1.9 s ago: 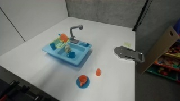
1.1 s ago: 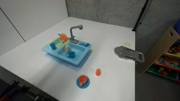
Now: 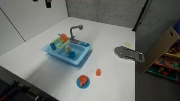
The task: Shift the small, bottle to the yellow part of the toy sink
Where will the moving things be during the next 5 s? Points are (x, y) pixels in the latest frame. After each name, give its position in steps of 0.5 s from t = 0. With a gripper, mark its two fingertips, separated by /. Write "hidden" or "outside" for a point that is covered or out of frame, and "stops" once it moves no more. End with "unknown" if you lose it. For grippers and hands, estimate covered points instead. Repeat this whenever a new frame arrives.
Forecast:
gripper: (48, 8)/(36, 2) (57, 19)/(47, 13) (63, 29)/(57, 23) (70, 35)/(64, 30) (70, 36)/(63, 31) (70, 36)/(63, 32) (70, 38)/(63, 35) (70, 41)/(63, 38) (70, 46)/(63, 43) (70, 49)/(63, 46) (70, 48)/(64, 45)

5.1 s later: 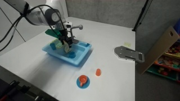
small translucent bottle: (67, 49) (68, 49) (68, 49) (66, 45) (63, 40) (61, 37) (60, 36) (59, 36) (61, 34) (60, 34) (59, 37)
gripper: (70, 48)/(64, 45) (71, 48)/(67, 46) (70, 48)/(68, 47) (68, 43)/(66, 43) (66, 38)/(64, 37) (63, 34)/(61, 33) (63, 33)/(61, 33) (61, 33)/(59, 32) (62, 31)/(61, 31) (61, 32)/(59, 31) (60, 34)/(58, 33)

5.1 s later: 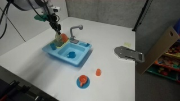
small translucent bottle: (58, 38) (58, 40) (58, 41) stops
gripper: (60, 34)/(58, 34) (60, 37)/(58, 36) (60, 37)/(58, 37) (59, 39)/(58, 38) (60, 40)/(57, 38) (61, 38)/(56, 36) (62, 34)/(57, 32) (63, 31)/(57, 29) (65, 29)/(59, 27) (64, 25)/(57, 23) (60, 22)/(52, 20)

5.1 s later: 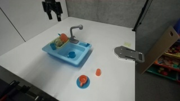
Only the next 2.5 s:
gripper: (59, 21)/(52, 20) (56, 19)/(46, 16) (51, 15)/(40, 12) (48, 7)/(36, 5) outside outside

